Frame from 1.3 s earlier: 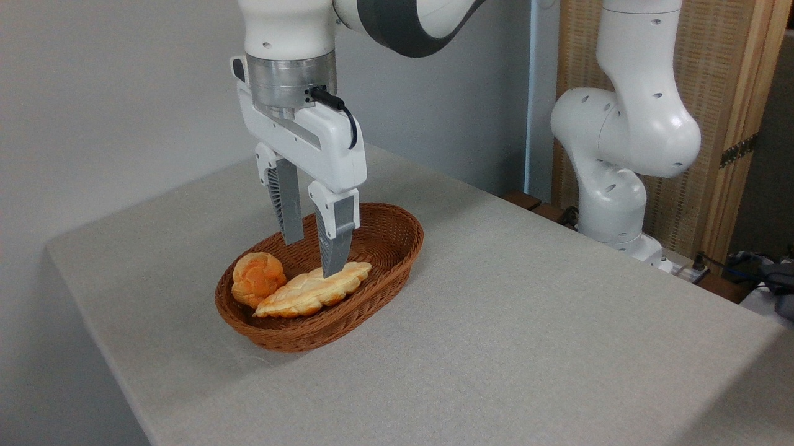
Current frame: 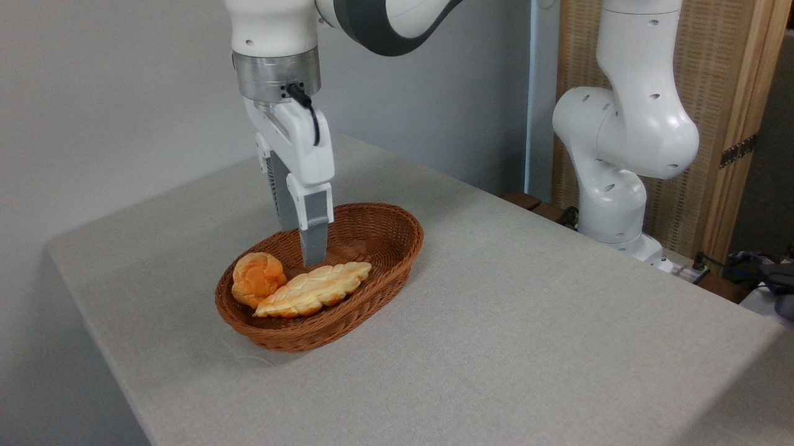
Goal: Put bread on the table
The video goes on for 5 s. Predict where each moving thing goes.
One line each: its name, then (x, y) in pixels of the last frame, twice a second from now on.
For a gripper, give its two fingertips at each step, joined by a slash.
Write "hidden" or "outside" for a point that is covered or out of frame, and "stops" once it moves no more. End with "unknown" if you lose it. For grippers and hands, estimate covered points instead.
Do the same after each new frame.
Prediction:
round orange bread roll: (258, 279) (258, 278) (257, 278) (257, 278) (257, 278) (257, 279) (256, 278) (264, 264) (283, 253) (324, 284) (365, 312)
robot gripper: (314, 264)/(289, 229) (294, 274)/(285, 239) (274, 284)/(281, 248) (254, 294)/(277, 258) (257, 291)/(276, 260) (261, 289)/(275, 263) (260, 286)/(275, 260) (268, 270)/(282, 246) (290, 258)/(300, 234) (339, 292)/(337, 265) (385, 319)/(368, 290)

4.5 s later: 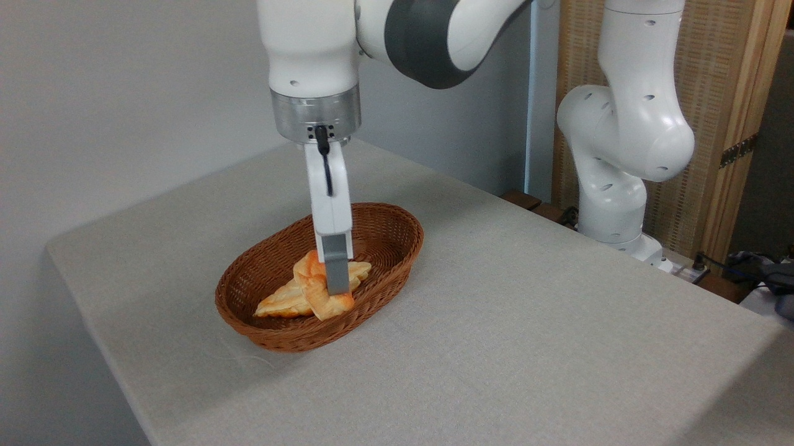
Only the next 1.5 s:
round orange bread roll: (324, 284) (365, 312) (367, 344) (335, 362)
robot gripper: (339, 292)/(337, 265) (385, 319)/(368, 290) (397, 332)/(370, 290) (394, 330)/(366, 285)

